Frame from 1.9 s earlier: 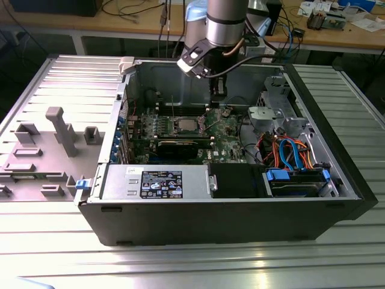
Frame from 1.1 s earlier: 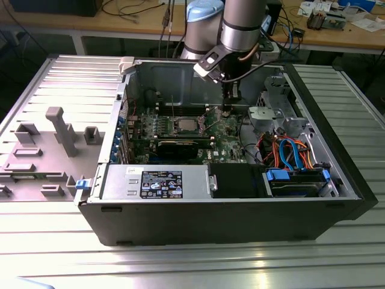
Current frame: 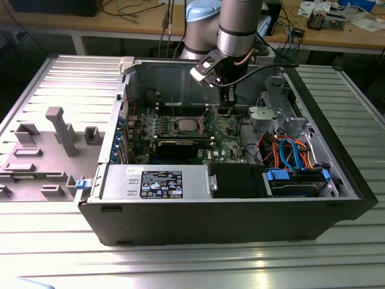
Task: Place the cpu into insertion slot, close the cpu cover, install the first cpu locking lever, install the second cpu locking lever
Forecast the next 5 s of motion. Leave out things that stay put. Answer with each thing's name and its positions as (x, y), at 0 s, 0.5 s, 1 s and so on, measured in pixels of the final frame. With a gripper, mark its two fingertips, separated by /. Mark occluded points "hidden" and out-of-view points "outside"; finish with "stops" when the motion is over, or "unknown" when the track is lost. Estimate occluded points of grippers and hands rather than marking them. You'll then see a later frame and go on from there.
metal CPU socket cover: (208, 116) (208, 116) (208, 116) (208, 116) (207, 116) (206, 115) (205, 115) (204, 115) (203, 115) (202, 114) (199, 116)
thin metal CPU locking lever: (209, 125) (209, 125) (209, 125) (208, 125) (208, 125) (206, 124) (205, 124) (204, 123) (203, 123) (202, 123) (199, 124)
gripper: (223, 113)/(223, 113) (222, 113)/(222, 113) (222, 113)/(222, 113) (221, 113)/(221, 113) (221, 113)/(221, 113) (220, 113)/(220, 113) (217, 113)/(217, 113) (213, 113)/(213, 112) (212, 113)/(212, 112) (211, 113)/(211, 112) (208, 113)/(208, 112)

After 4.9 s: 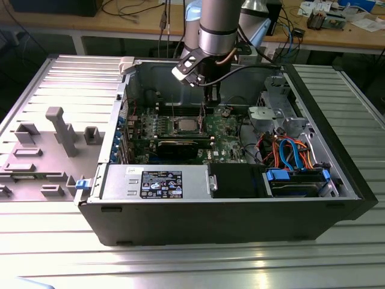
metal CPU socket cover: (201, 114) (192, 120) (188, 123) stops
thin metal CPU locking lever: (200, 123) (192, 126) (188, 127) stops
gripper: (209, 113)/(209, 112) (206, 113)/(206, 112) (204, 113)/(204, 112) (201, 113)/(201, 113) (194, 115)/(194, 115) (194, 115)/(194, 115) stops

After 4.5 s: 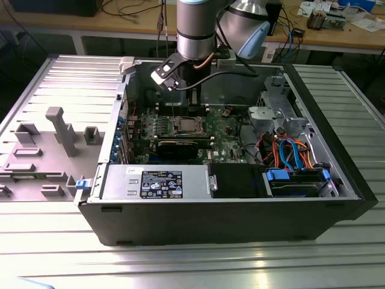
gripper: (192, 115)/(192, 115) (191, 115)/(191, 115) (191, 115)/(191, 115) (191, 115)/(191, 115) (188, 116)/(188, 116) (182, 119)/(182, 118) (180, 121)/(180, 121) stops

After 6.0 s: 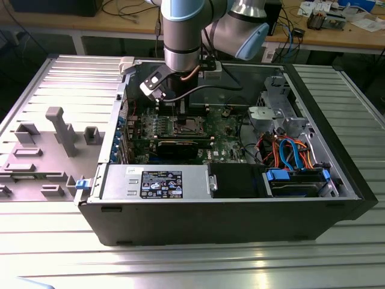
gripper: (182, 123)/(182, 123) (186, 123)/(186, 123) (186, 123)/(186, 123) (186, 123)/(186, 123) (187, 123)/(187, 123) (187, 119)/(187, 119) (187, 115)/(187, 115) (187, 112)/(187, 112) stops

